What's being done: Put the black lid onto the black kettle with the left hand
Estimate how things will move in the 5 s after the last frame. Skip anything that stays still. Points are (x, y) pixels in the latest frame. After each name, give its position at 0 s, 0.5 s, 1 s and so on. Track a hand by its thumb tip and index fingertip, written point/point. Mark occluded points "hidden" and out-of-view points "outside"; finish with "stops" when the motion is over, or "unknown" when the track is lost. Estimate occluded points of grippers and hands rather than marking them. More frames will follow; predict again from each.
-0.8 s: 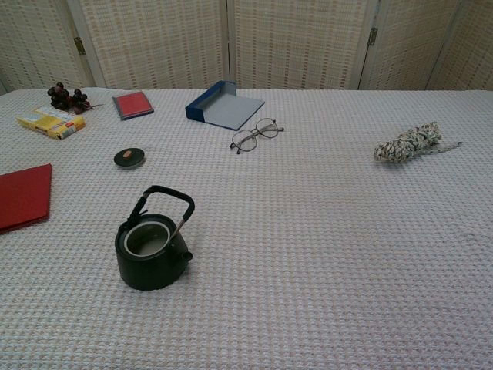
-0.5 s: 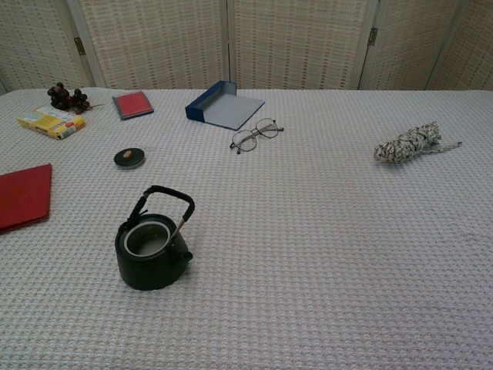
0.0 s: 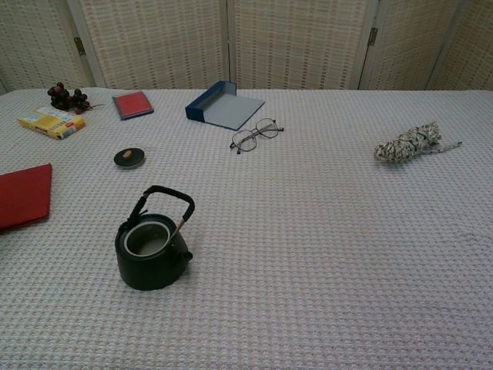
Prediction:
black lid with wooden knob: (129, 158) (129, 158) (129, 158) (129, 158) (129, 158) (128, 158) (126, 155) (123, 144) (124, 147) (132, 184) (143, 223)
left robot hand: outside outside (109, 150)/(141, 115) (119, 162)/(145, 133) (120, 169)/(143, 145) (121, 170)/(144, 149) (120, 165)/(142, 146) (117, 155)/(140, 134) (112, 161)/(144, 135) (115, 201)/(158, 176) (124, 238)/(171, 217)

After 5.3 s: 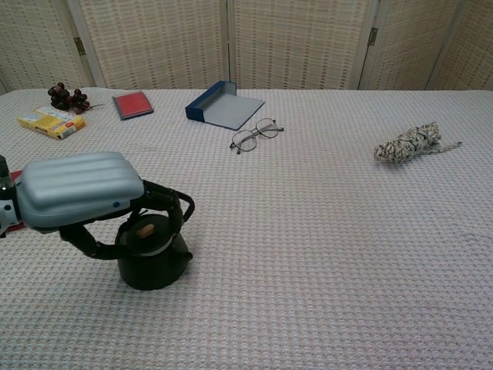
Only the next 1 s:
left robot hand: (130, 251)/(177, 230) (127, 246)/(173, 227) (122, 245)/(177, 215)

